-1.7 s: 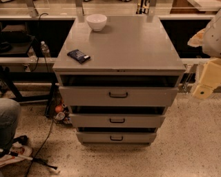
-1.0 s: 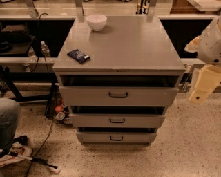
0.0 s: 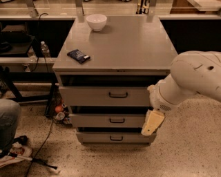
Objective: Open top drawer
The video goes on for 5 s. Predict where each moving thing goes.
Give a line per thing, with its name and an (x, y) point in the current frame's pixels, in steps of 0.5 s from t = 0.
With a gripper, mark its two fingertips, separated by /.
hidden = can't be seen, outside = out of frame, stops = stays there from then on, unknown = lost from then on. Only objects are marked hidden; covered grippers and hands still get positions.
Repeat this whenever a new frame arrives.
grey top drawer: (118, 92) (118, 92) (118, 92) (118, 92) (118, 92) (118, 92) (118, 92) (118, 92) (118, 94) (118, 99) (118, 101)
robot gripper: (148, 88)/(145, 134) (151, 84)/(148, 128) (154, 80)/(152, 122) (156, 76)/(154, 117) (155, 77)/(153, 115) (153, 79)/(151, 115) (151, 82)/(148, 114) (149, 84)/(146, 110) (150, 88)/(148, 103) (155, 99)/(153, 112) (157, 103)/(156, 115)

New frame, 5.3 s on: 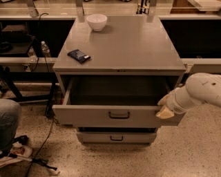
grey top drawer: (118, 101) (118, 103) (118, 105) stops
robot gripper: (158, 104)/(156, 115) (160, 108)/(159, 120) (163, 111)/(162, 124) (163, 112)/(162, 125) (163, 112)/(162, 125) (163, 112)/(162, 125) (163, 112)/(162, 125) (166, 109)/(162, 128) (169, 106)/(163, 131) (171, 103)/(164, 135) (172, 99)/(165, 140)

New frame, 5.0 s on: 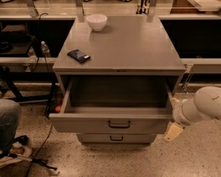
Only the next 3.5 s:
grey top drawer: (118, 106) (118, 106) (118, 106) (118, 109) (118, 114) (118, 116) stops
robot gripper: (172, 99)/(165, 140) (165, 103)/(166, 145) (162, 109)/(165, 143) (164, 119)/(165, 138) (170, 128)/(170, 141) (174, 132)/(173, 143) (174, 132)/(173, 143) (179, 117)/(180, 158)

